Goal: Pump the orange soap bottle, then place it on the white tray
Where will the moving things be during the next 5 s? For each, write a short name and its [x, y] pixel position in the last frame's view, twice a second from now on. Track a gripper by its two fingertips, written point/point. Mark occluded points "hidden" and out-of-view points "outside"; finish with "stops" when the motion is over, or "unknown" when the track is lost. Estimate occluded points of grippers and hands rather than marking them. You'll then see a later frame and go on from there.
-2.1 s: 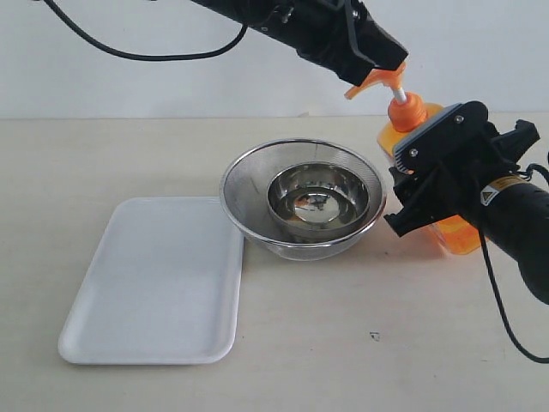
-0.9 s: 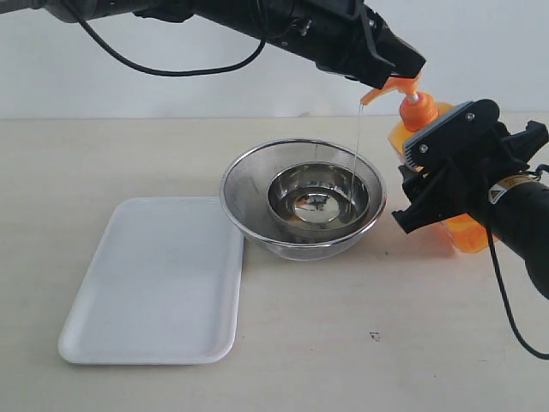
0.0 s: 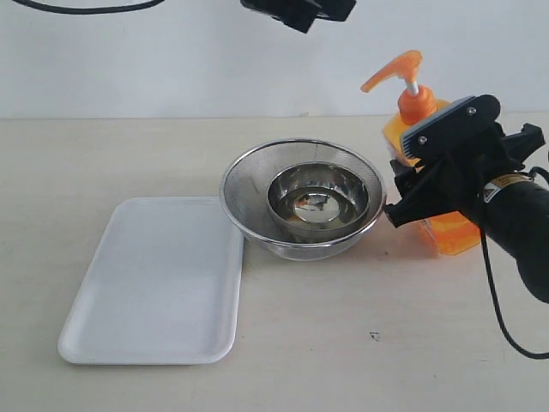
orange soap pump bottle: [434, 167] [456, 165] [461, 166] [460, 166] [454, 166] [447, 166] [444, 166] stops
robot's left gripper: [348, 4]/[350, 6] outside [54, 132]/[59, 134] outside outside outside outside outside outside outside outside
robot's right gripper: [394, 166]/[444, 136] [420, 152]/[479, 143] [428, 150]/[487, 146] [428, 149]/[487, 146] [425, 149]/[483, 147] [410, 152]/[467, 146] [406, 153]/[462, 147] stops

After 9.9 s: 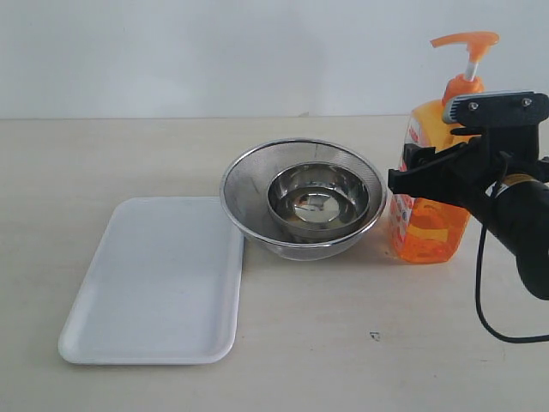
orange soap pump bottle: [442, 166] [404, 112] [367, 58] [266, 61] [148, 106] [137, 155] [146, 179] [150, 187] stops
robot's right gripper: [406, 150]/[462, 145] [415, 117]/[474, 112] [384, 10]/outside outside [93, 79]/[161, 62] [104, 135]/[164, 118] [111, 163]/[170, 147] [111, 168]/[171, 152] [102, 171]/[174, 152] [104, 171]/[176, 149] [102, 174]/[190, 152]

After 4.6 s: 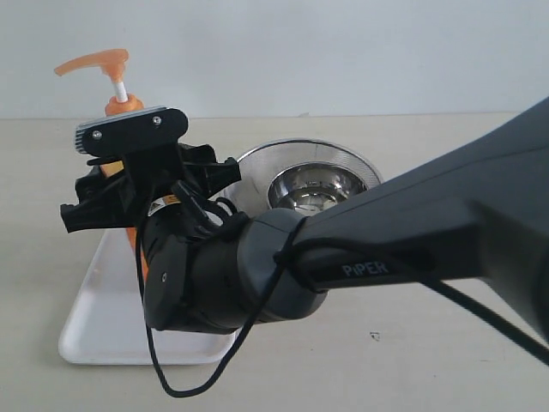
robot's right gripper: [105, 171]/[177, 150] [101, 175]/[191, 153] [94, 145]/[191, 123] [51, 148]/[165, 116] [66, 189]/[181, 134] [163, 159]/[165, 159] [267, 133]/[267, 133] [282, 153]/[282, 153] [282, 147]/[282, 147] [359, 73]/[359, 73] [510, 49]/[510, 49]

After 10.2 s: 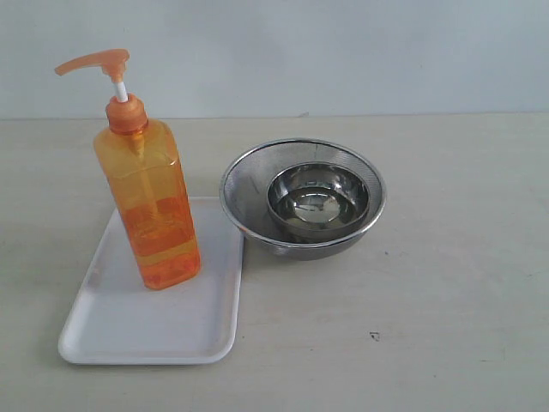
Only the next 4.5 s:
orange soap pump bottle: [147, 189] [147, 189] [147, 189] [147, 189] [147, 189] [147, 189] [147, 189] [151, 191] [151, 178] [141, 178]
robot's left gripper: outside outside [36, 142]/[40, 142] [37, 138]/[80, 151] [82, 125]/[123, 148] [103, 109]/[140, 129] [118, 109]/[148, 132] [123, 107]/[140, 121] [122, 89]/[140, 105] [123, 92]/[134, 113]

